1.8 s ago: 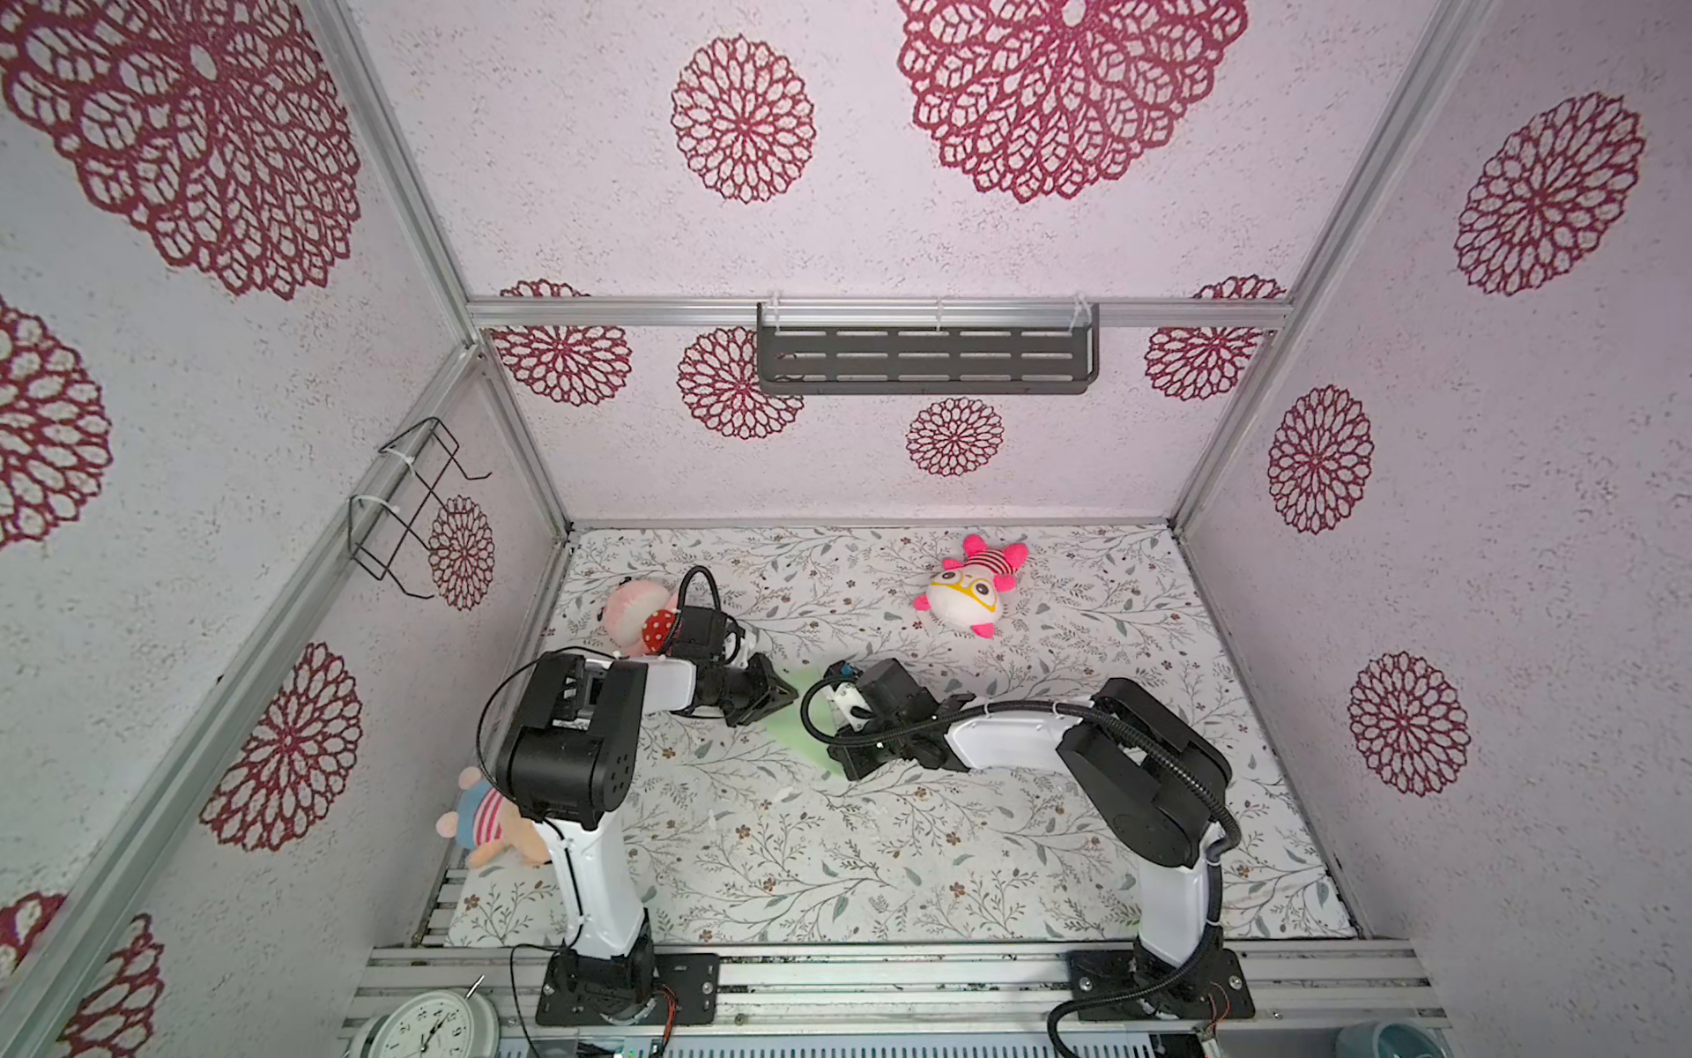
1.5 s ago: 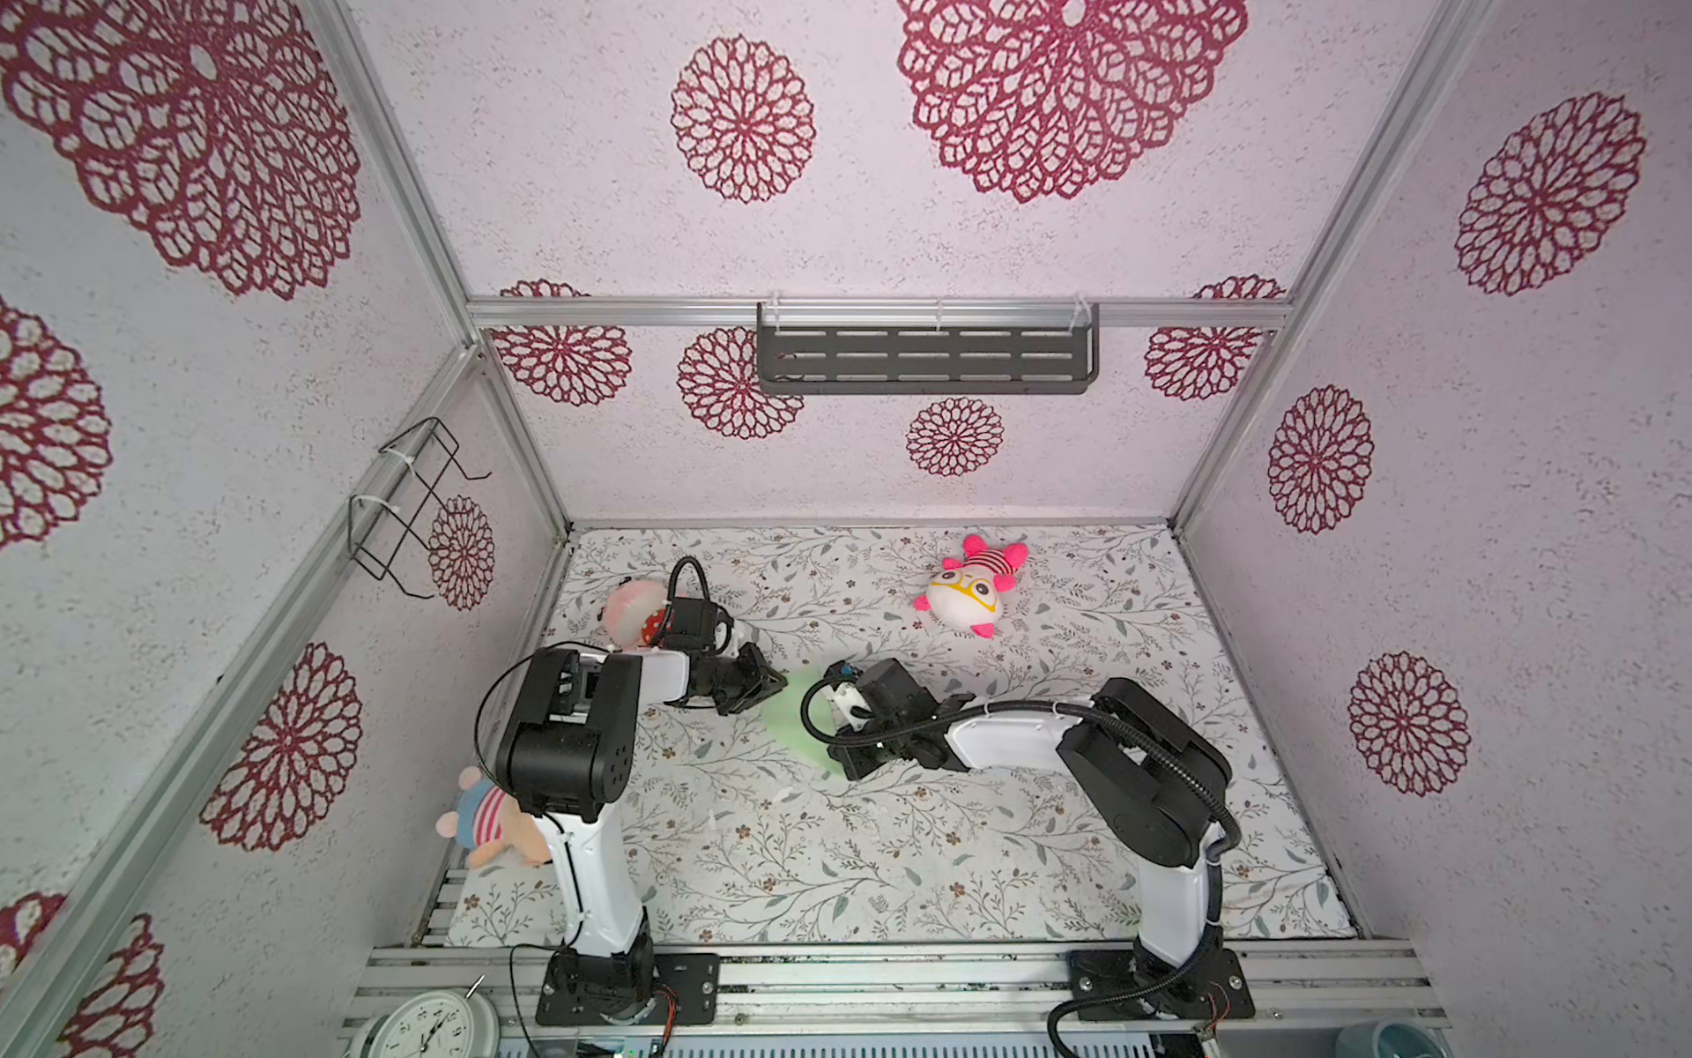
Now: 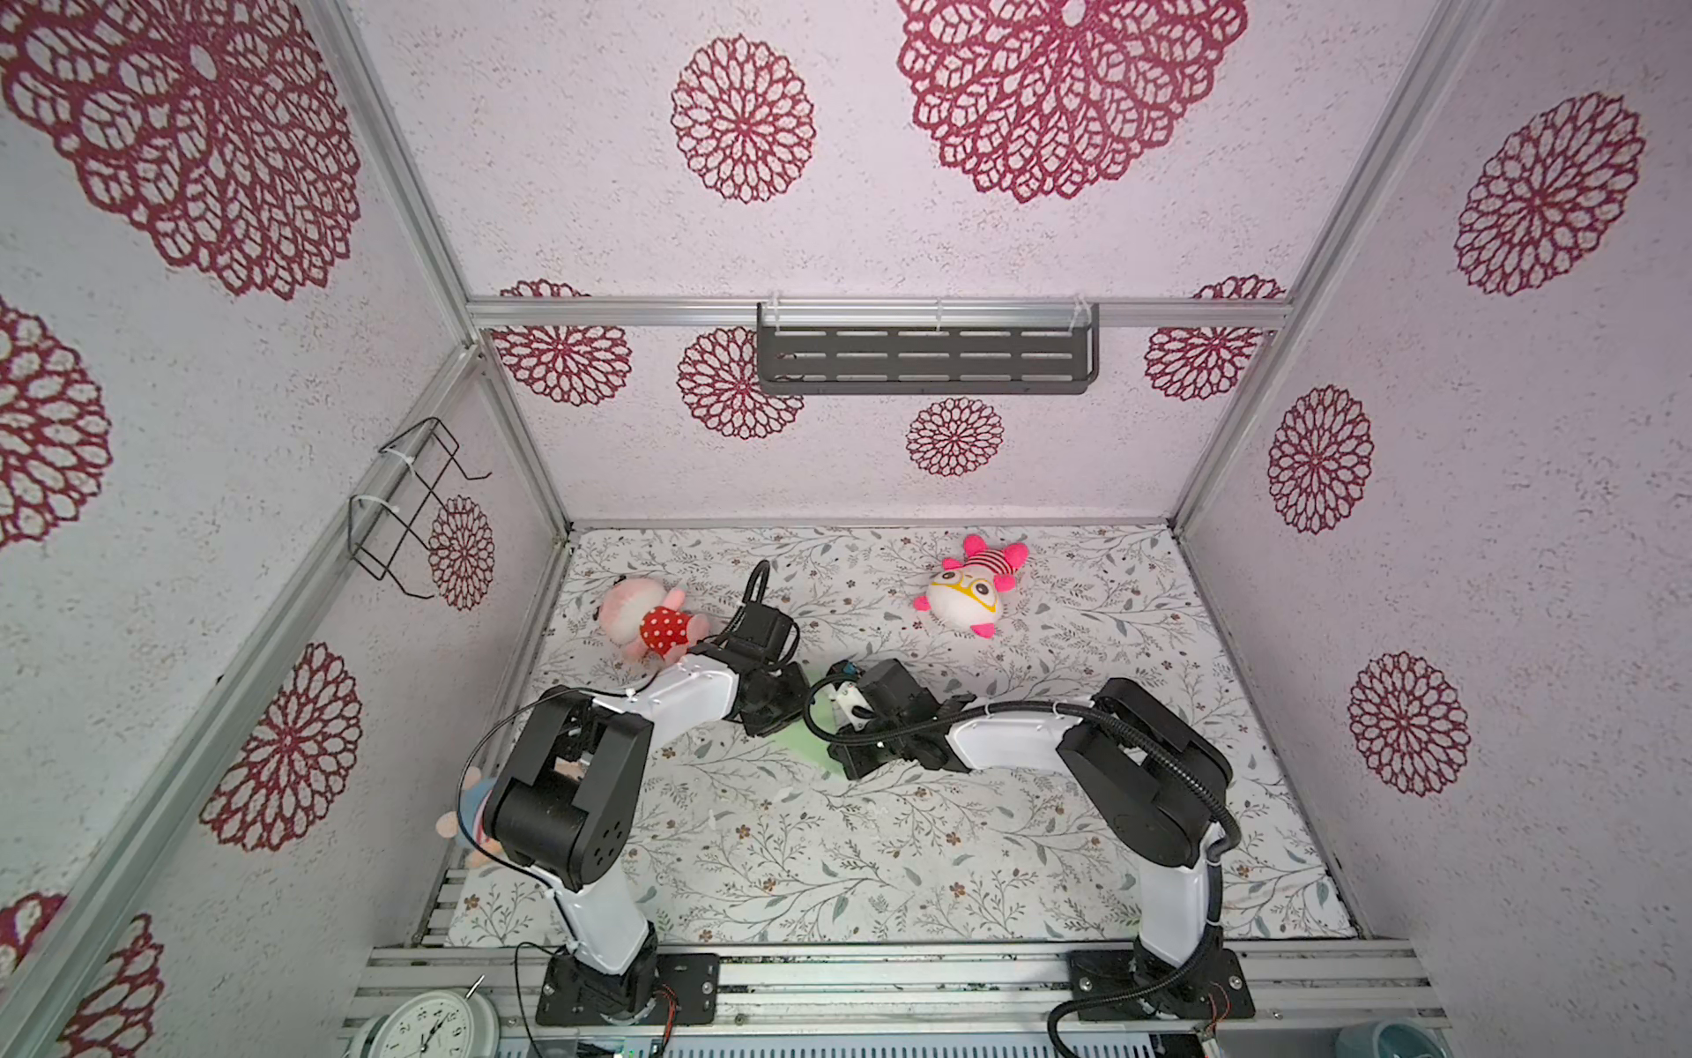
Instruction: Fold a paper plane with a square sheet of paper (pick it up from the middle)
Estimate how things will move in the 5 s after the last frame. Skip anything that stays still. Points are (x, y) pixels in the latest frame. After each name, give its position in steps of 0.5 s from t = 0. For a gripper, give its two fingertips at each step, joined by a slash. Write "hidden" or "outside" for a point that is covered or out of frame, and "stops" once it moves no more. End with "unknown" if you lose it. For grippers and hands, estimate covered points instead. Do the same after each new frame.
light green paper: (814, 730) (814, 730) (814, 730) (812, 725) (812, 717) (817, 722) (843, 751) stops
robot's left gripper: (798, 713)/(803, 709) (803, 712)/(806, 711) (799, 707)/(802, 706) (793, 693)/(795, 693) (777, 669)/(778, 668) (746, 648)/(751, 646) (820, 700)/(823, 697) (831, 708)/(832, 707) (832, 718)/(833, 717) stops
robot's right gripper: (832, 753)/(834, 752) (831, 754)/(833, 753) (832, 754)/(834, 753) (832, 755)/(834, 754) (832, 755)/(834, 754) (844, 763)/(846, 762) (872, 793)/(876, 791) (848, 754)/(850, 753) stops

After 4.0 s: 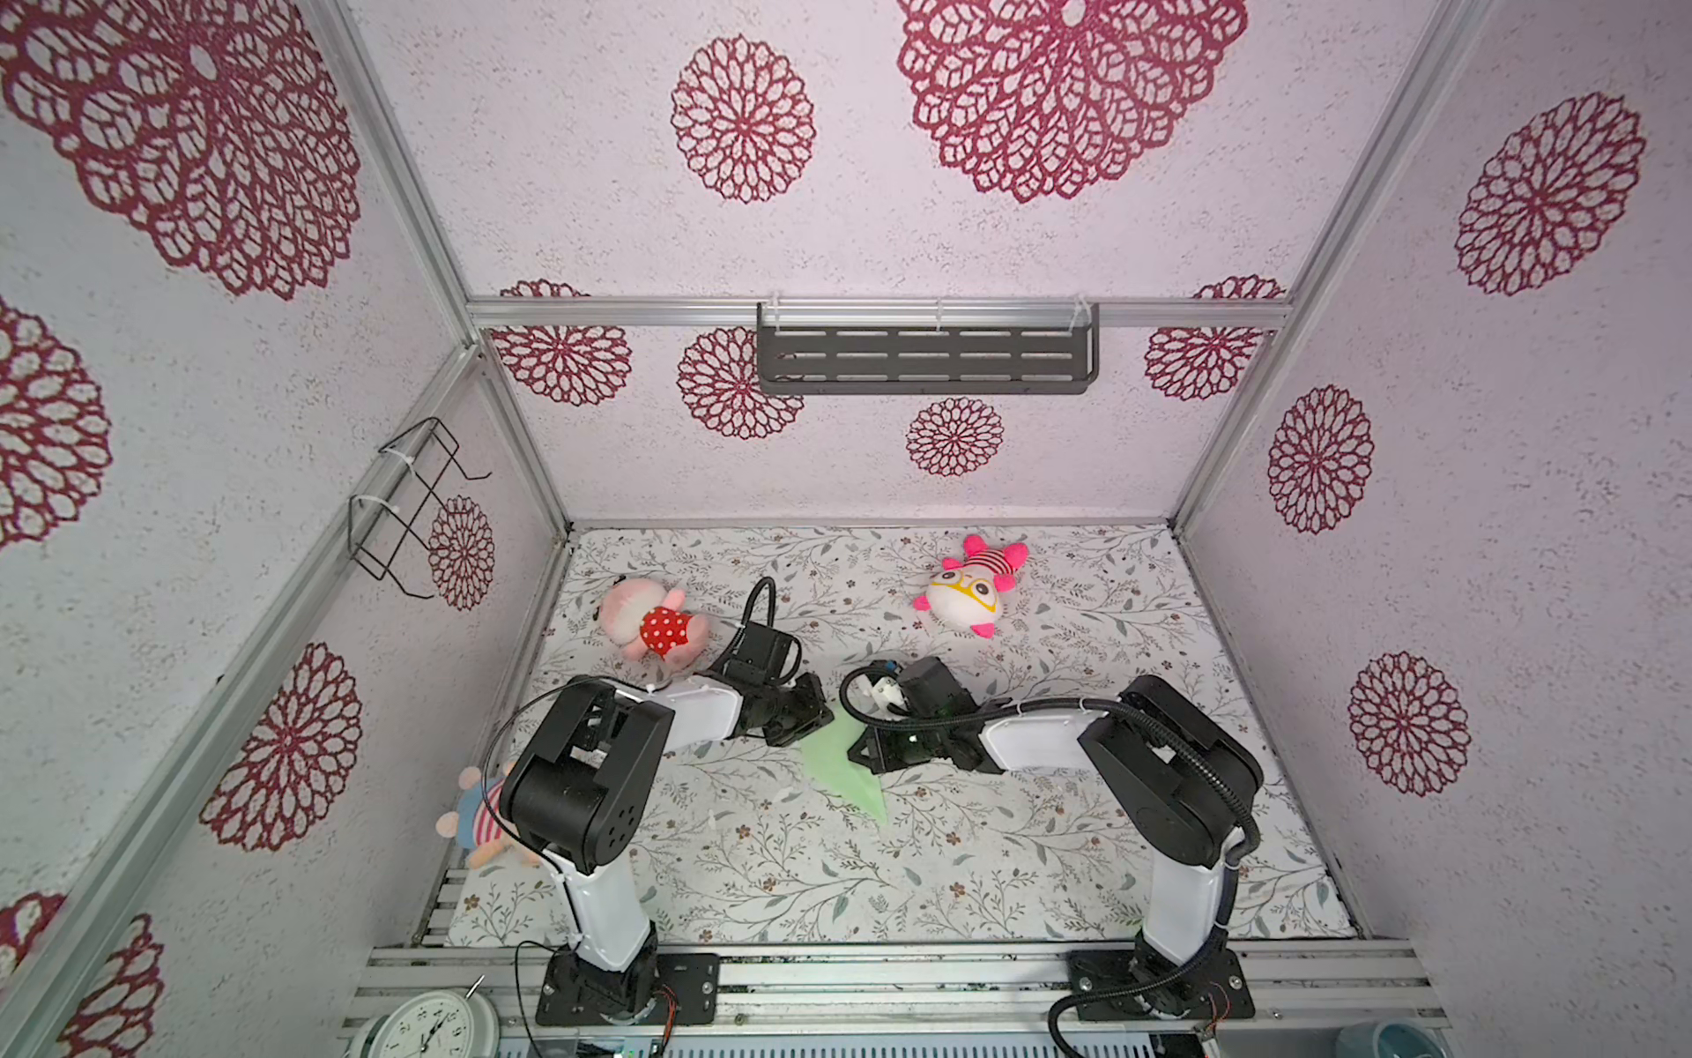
light green paper: (841, 759) (841, 759) (841, 759) (841, 759) (840, 759) (838, 756) (841, 756) (843, 756) (843, 754) (849, 751) (804, 730)
robot's left gripper: (832, 718)/(833, 717) (828, 722)/(828, 722) (826, 722)/(827, 722) (825, 722)/(826, 722) (825, 722)/(826, 722) (824, 715)/(829, 712) (794, 698)/(825, 676) (815, 737)/(840, 717) (840, 741)/(853, 728) (849, 720)/(849, 719) (812, 680)/(812, 679)
robot's right gripper: (850, 755)/(852, 755) (844, 751)/(846, 751) (837, 753)/(839, 753) (847, 771)/(849, 770) (855, 787)/(856, 787) (876, 796)/(884, 794) (867, 721)/(883, 718) (861, 733)/(870, 732) (866, 740)/(872, 739) (879, 719)/(895, 719) (941, 654)/(997, 652)

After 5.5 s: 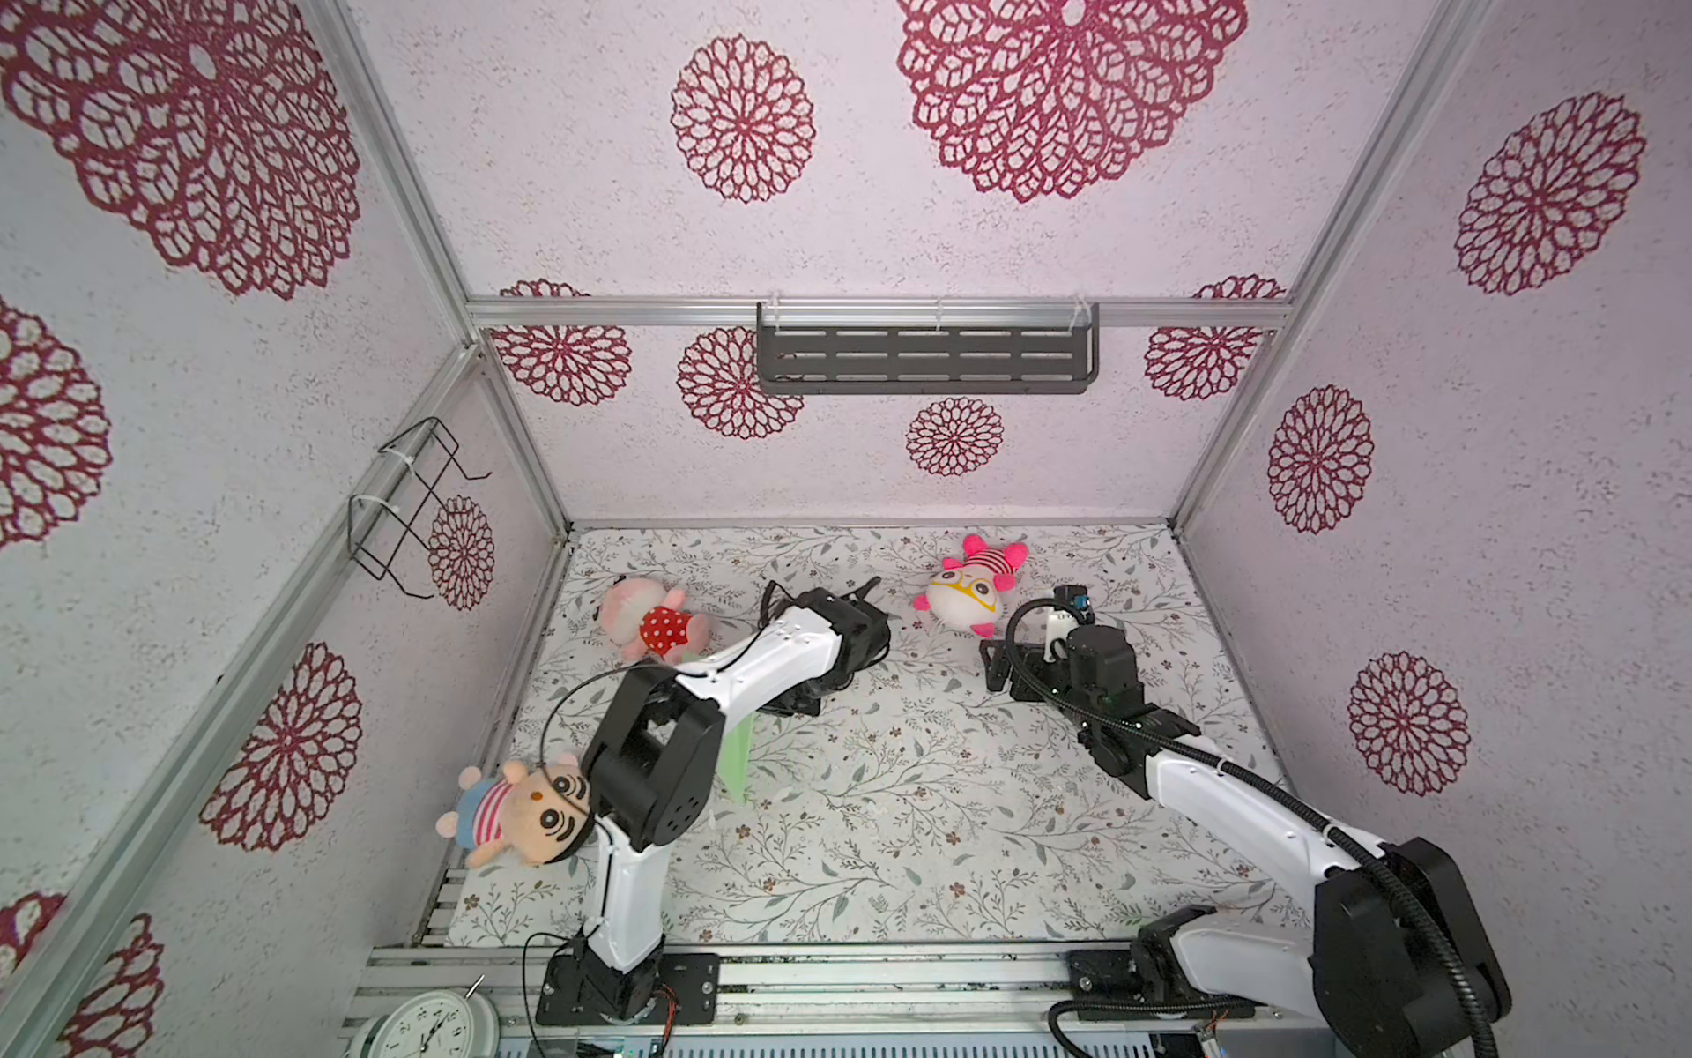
light green paper: (732, 741) (736, 753) (769, 748) (790, 754) (790, 757) (784, 756) (791, 731) (820, 725) (854, 725) stops
robot's left gripper: (750, 701)/(751, 702) (771, 722)/(774, 722) (794, 716)/(818, 720) (815, 696)/(868, 685) (746, 763)/(799, 746) (738, 776)/(775, 763) (760, 755)/(778, 750) (827, 743)/(843, 741) (820, 744)/(840, 742) (817, 734)/(830, 733) (814, 737)/(820, 736)
robot's right gripper: (984, 646)/(1042, 649) (992, 652)/(1050, 656) (988, 651)/(1044, 658) (971, 634)/(1021, 644) (938, 650)/(983, 659) (928, 646)/(973, 654) (928, 655)/(972, 664) (915, 688)/(952, 697) (886, 717)/(912, 726) (883, 718)/(907, 727) (879, 723)/(899, 733)

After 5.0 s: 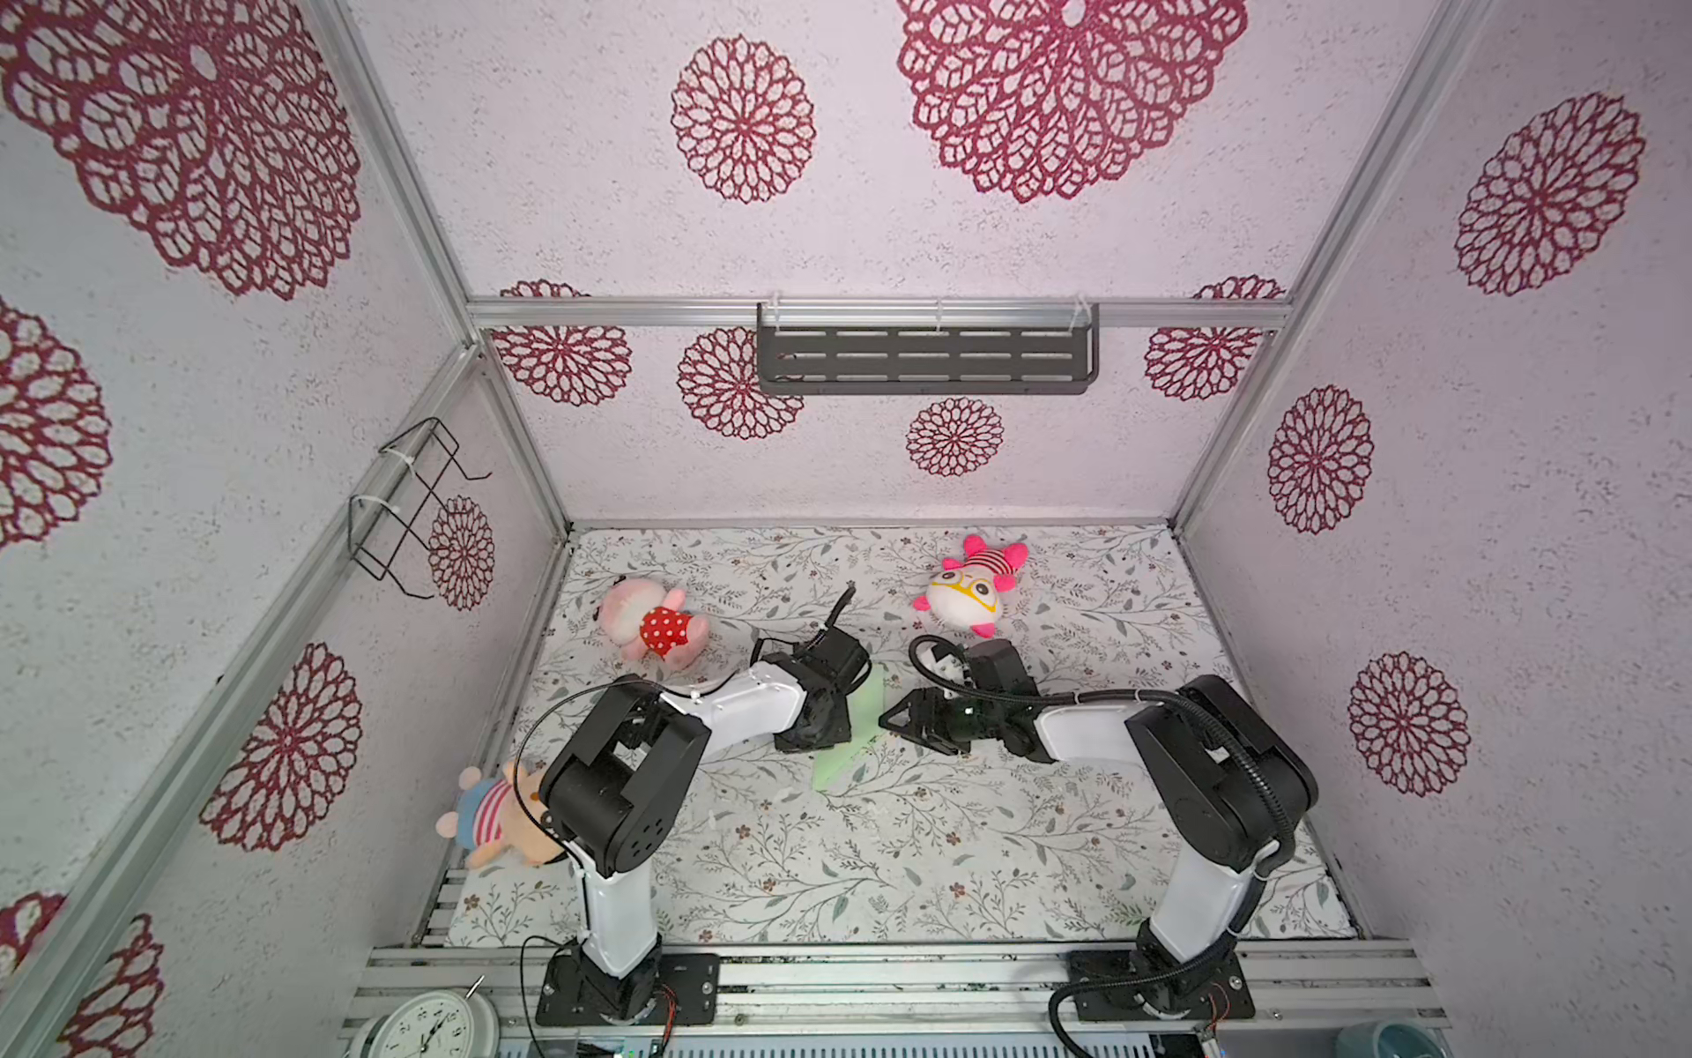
light green paper: (849, 725) (849, 724) (850, 723) (860, 719) (902, 706) (939, 696) (942, 699) (943, 703) (945, 702) (942, 704) (927, 706)
robot's left gripper: (814, 737)/(820, 736) (816, 736)/(821, 735) (816, 735)/(822, 734) (810, 726)/(837, 721) (843, 695)/(900, 701) (896, 718)/(936, 749) (913, 721)/(941, 751) (919, 730)/(934, 747) (922, 737)/(929, 745) (923, 739)/(925, 741) (911, 739)/(914, 741)
robot's right gripper: (879, 723)/(899, 733) (857, 725)/(873, 736) (856, 724)/(863, 730) (870, 720)/(871, 722) (923, 707)/(924, 708) (946, 712)/(947, 714) (946, 715)/(947, 717) (942, 717)/(945, 723) (945, 710)/(955, 729) (960, 685)/(981, 715) (956, 692)/(979, 713)

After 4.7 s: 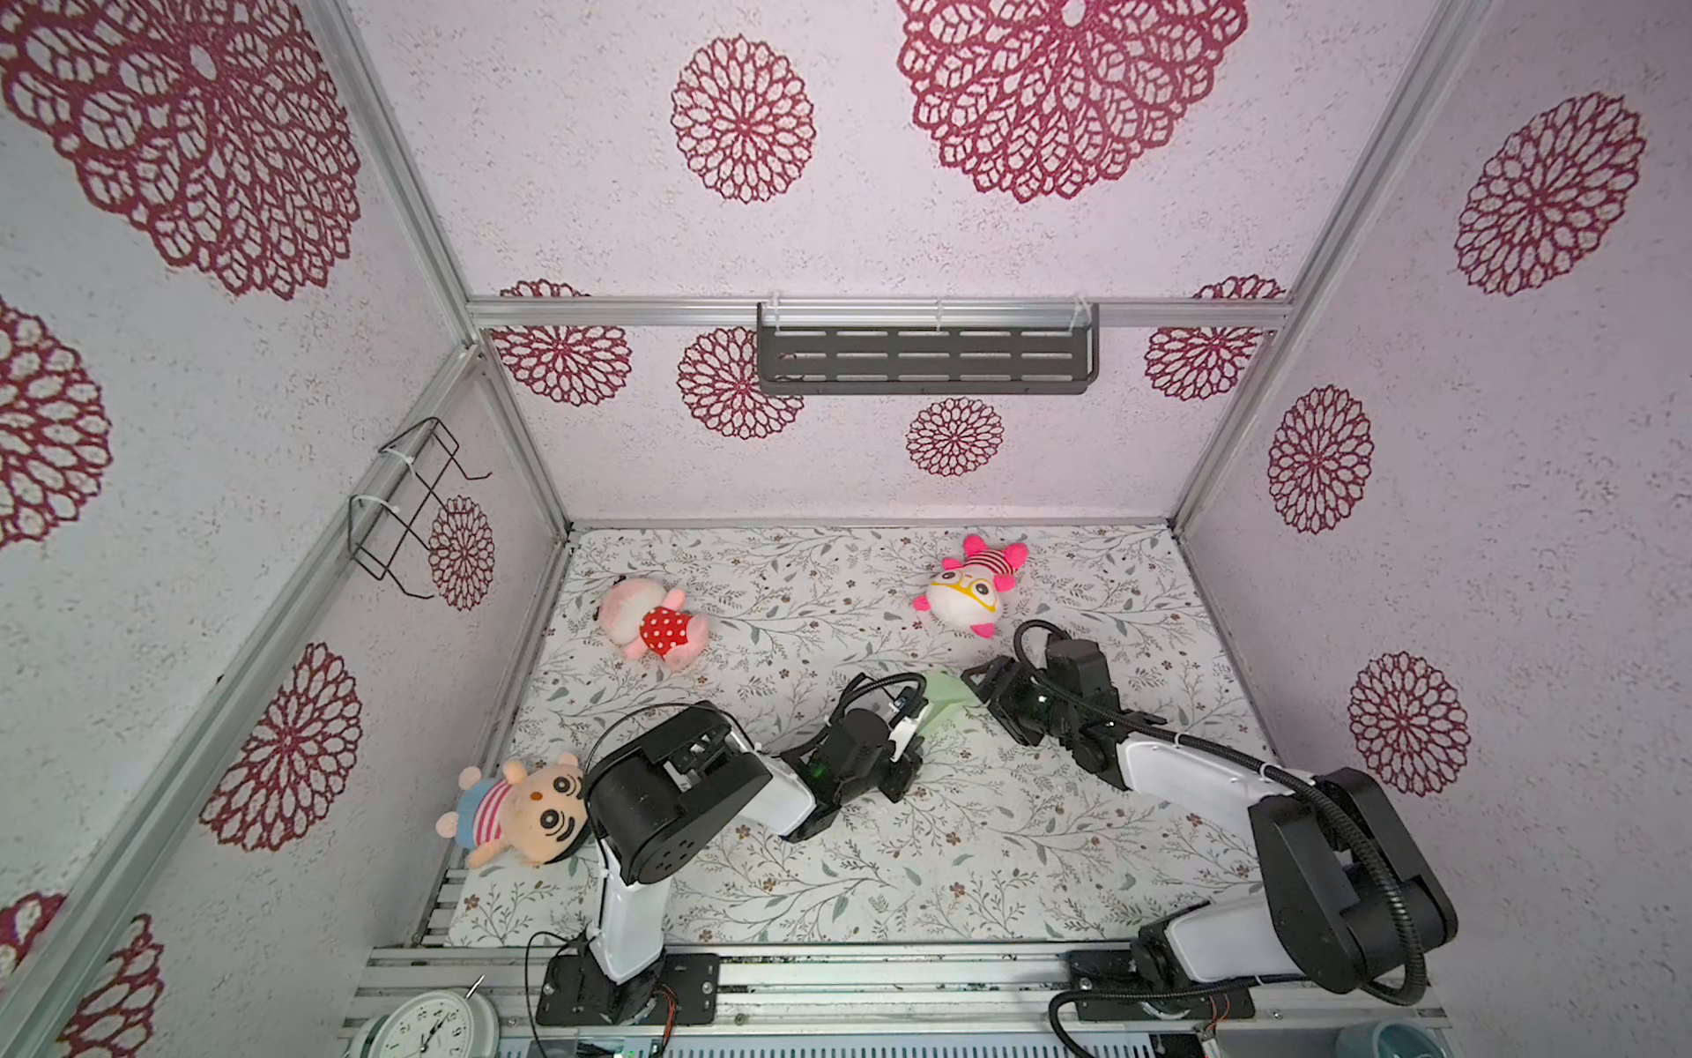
robot's right gripper: (964, 676)/(989, 704) (947, 696)/(968, 713) (919, 713)/(935, 724) (908, 708)/(920, 717) (916, 705)/(933, 712) (925, 707)/(943, 712) (921, 708)/(938, 712) stops

